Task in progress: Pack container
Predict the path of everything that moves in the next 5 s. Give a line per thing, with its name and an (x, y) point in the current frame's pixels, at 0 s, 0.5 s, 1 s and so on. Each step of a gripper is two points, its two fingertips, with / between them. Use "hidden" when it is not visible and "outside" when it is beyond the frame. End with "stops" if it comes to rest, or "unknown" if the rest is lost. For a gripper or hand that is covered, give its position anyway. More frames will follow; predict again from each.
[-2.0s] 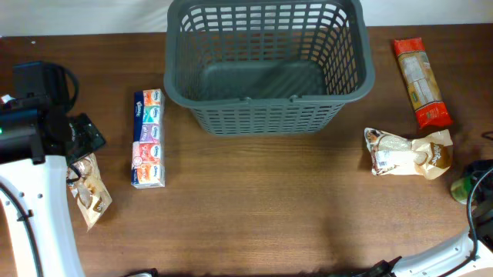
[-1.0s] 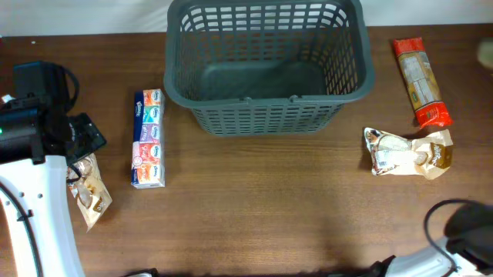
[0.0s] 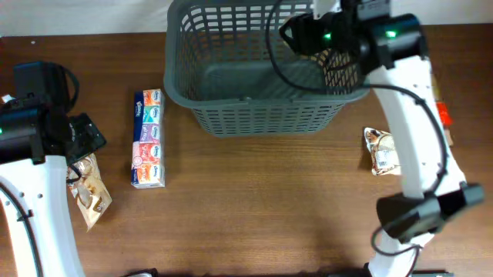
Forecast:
jar with green lid: (306, 42) hidden (310, 79) (309, 89) stops
robot's right gripper: (285, 32)/(309, 23) (290, 60)/(312, 55) (297, 79)/(318, 77) (295, 94)/(316, 92) (293, 98)/(318, 95) (288, 98)/(320, 95) (298, 28)/(338, 23) (451, 5)/outside outside (439, 123)/(442, 162) (407, 138)/(413, 171)

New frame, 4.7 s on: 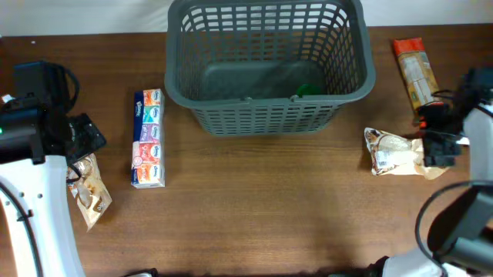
beige and brown food pouch: (408, 154) (408, 154) (408, 154) (408, 154) (408, 154) (408, 155) (408, 155) (409, 155) (412, 155) (423, 130) (429, 66)
robot's right gripper: (416, 126)/(422, 163) (404, 143)/(411, 175) (406, 141)/(413, 173) (405, 141)/(413, 173) (403, 141)/(412, 173) (401, 141)/(412, 172) (399, 140)/(411, 171) (399, 140)/(411, 171) (404, 156)/(404, 156) (403, 147)/(403, 147) (442, 51)/(442, 51)

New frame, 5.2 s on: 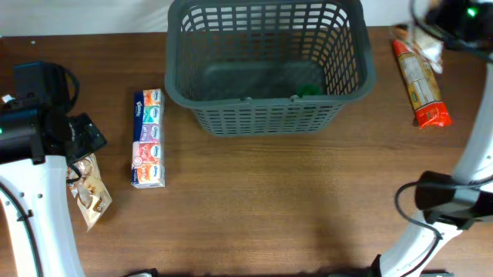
beige and brown food pouch: (426, 40) (310, 29) (285, 37) (277, 50) (270, 63) (263, 74) stops
robot's right gripper: (427, 13)/(427, 13) (297, 9)/(297, 9) (277, 36)/(277, 36) (273, 64)/(276, 63) (285, 31)/(317, 27) (413, 21)/(458, 25) (455, 43)/outside (417, 44)/(458, 42) (424, 71)/(461, 72) (415, 88)/(449, 88) (414, 97)/(448, 96)

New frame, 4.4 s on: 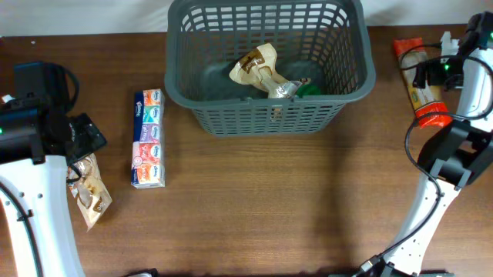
spaghetti packet with red ends: (421, 82) (421, 82) (421, 82) (420, 83) (421, 81) (424, 79) (434, 51) (423, 14) (336, 5) (274, 14) (252, 32)
robot's right gripper: (416, 85)/(451, 86) (413, 96)/(448, 96) (407, 109)/(440, 109) (408, 110)/(440, 109) (419, 110)/(430, 110) (425, 108)/(427, 108) (427, 87)/(429, 87) (435, 16)/(437, 16) (324, 1)/outside (296, 25)/(297, 22) (291, 54)/(291, 51)

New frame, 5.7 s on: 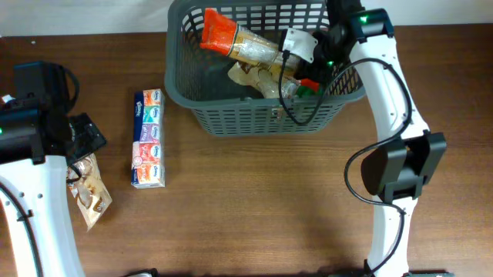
spaghetti packet with red ends: (259, 53) (263, 59) (255, 83) stops
robot's left gripper: (37, 171)/(86, 143) (37, 171)/(86, 143) (37, 171)/(86, 143) (37, 171)/(86, 143) (37, 171)/(86, 143) (37, 171)/(86, 143) (38, 168)/(86, 140) (46, 158)/(92, 130) (90, 129)/(137, 124) (104, 120)/(145, 118) (115, 134)/(152, 130)
robot's right gripper: (296, 71)/(296, 70) (300, 77)/(302, 70) (293, 87)/(303, 54) (319, 5)/outside (469, 17)/outside outside outside outside stops

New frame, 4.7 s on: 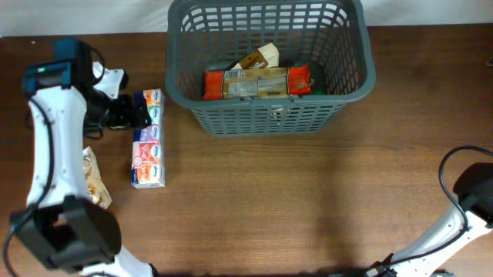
multicolour tissue multipack: (148, 138) (148, 138) (148, 138) (148, 138) (148, 138) (148, 138) (148, 138) (148, 138) (148, 138) (150, 96) (151, 53)
robot's left gripper: (112, 127)/(150, 124) (115, 133)/(153, 129) (131, 130)/(167, 129) (136, 134)/(171, 132) (138, 131)/(171, 129) (136, 146)/(169, 141) (135, 147)/(168, 142) (134, 148)/(167, 144) (140, 146)/(168, 144) (149, 144)/(157, 144) (98, 69)/(107, 67)

